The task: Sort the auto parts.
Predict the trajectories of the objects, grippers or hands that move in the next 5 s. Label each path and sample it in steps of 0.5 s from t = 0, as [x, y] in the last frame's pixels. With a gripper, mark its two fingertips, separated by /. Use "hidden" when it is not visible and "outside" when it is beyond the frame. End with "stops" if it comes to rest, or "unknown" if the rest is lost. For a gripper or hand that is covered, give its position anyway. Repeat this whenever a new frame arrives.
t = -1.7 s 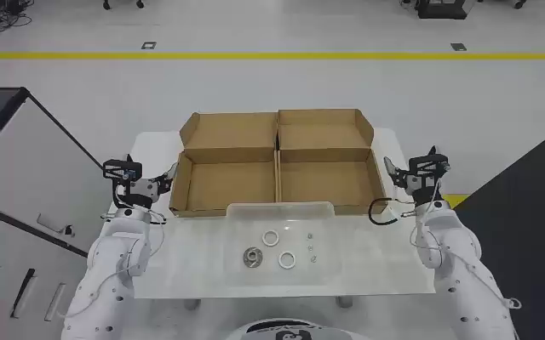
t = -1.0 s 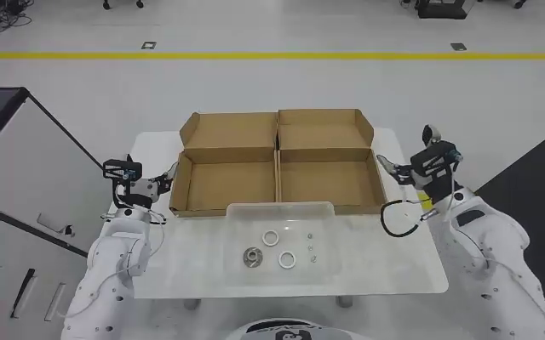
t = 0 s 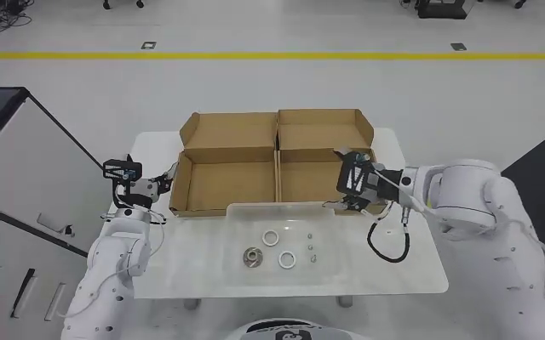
robot's right gripper: [322, 210]/[337, 151] [315, 235]/[318, 175] [323, 256]/[313, 197] [331, 262]/[314, 207] [326, 268]/[309, 213] [325, 267]/[308, 213] [326, 270]/[313, 214] [322, 270]/[313, 217] [318, 270]/[311, 219] [317, 268]/[314, 230] [316, 268]/[314, 242]

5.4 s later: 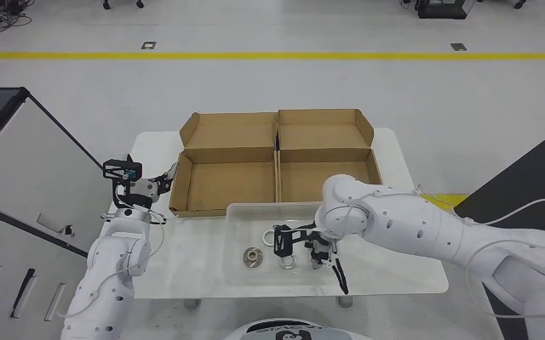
small silver bolt: hidden hidden hidden hidden hidden hidden hidden [301, 252] [297, 246] [292, 239] [290, 219]
robot's right gripper: [316, 269]/[315, 244] [316, 270]/[315, 245] [316, 269]/[315, 247] [316, 269]/[316, 248] [316, 266]/[316, 251] [316, 258]/[316, 257] [313, 252]/[312, 251] [305, 247]/[305, 247] [297, 237]/[296, 237] [292, 237]/[292, 236] [294, 212]/[293, 212]

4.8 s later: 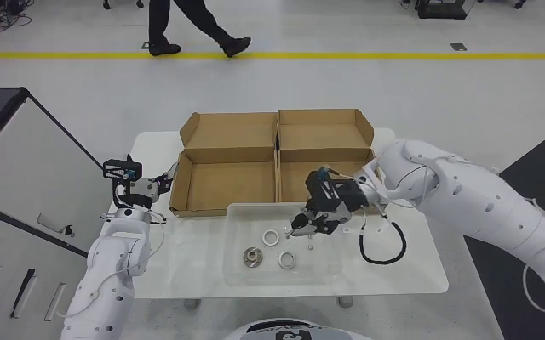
small silver bolt: [289, 235] [292, 195] [298, 183] [303, 179] [333, 172] [387, 156] [343, 157] [363, 151] [433, 128] [355, 125] [323, 127]
robot's right gripper: [291, 230]/[291, 229] [296, 193]/[295, 192] [300, 176]/[299, 176] [300, 176]/[299, 176] [325, 167]/[324, 166] [393, 151]/[391, 150] [321, 153]/[320, 152] [346, 152]/[345, 151] [431, 123]/[429, 123] [337, 131]/[336, 130] [326, 129]/[325, 128]

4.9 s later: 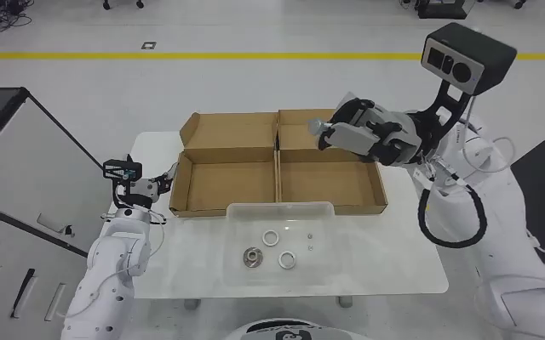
small silver bolt: [318, 127] [342, 125] [366, 123] [391, 121] [368, 126] [347, 133] [332, 129] [323, 133] [326, 150] [336, 166] [336, 168]
robot's right gripper: [317, 127]/[316, 126] [370, 126]/[369, 125] [378, 123]/[377, 122] [378, 123]/[377, 122] [371, 125]/[370, 124] [342, 133]/[342, 132] [337, 128]/[337, 127] [326, 128]/[326, 128] [331, 148]/[331, 147] [341, 166]/[341, 166] [339, 166]/[340, 166]

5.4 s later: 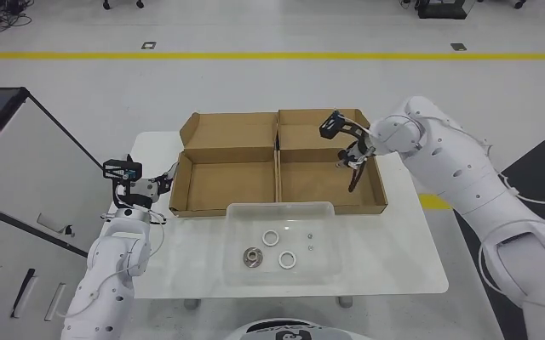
small silver bolt: [338, 166] [345, 170] [347, 173] hidden hidden [348, 178] [348, 178] hidden hidden hidden hidden
robot's right gripper: [342, 164]/[342, 163] [350, 169]/[350, 169] [351, 176]/[351, 175] [351, 179]/[351, 178] [343, 184]/[358, 172] [335, 174]/[362, 148] [320, 186]/[340, 147] [325, 226]/[334, 176] [330, 236]/[333, 185] [324, 248]/[323, 194] [316, 256]/[313, 203]

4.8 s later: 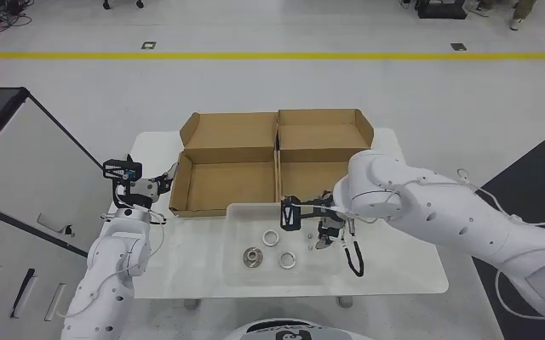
robot's right gripper: [320, 252]/[318, 199] [312, 256]/[309, 211] [313, 253]/[312, 228] [312, 258]/[312, 234] [313, 260]/[313, 238] [313, 261]/[313, 240] [312, 260]/[312, 240] [311, 256]/[311, 239] [310, 253]/[310, 241] [311, 249]/[311, 244] [308, 245]/[308, 244]

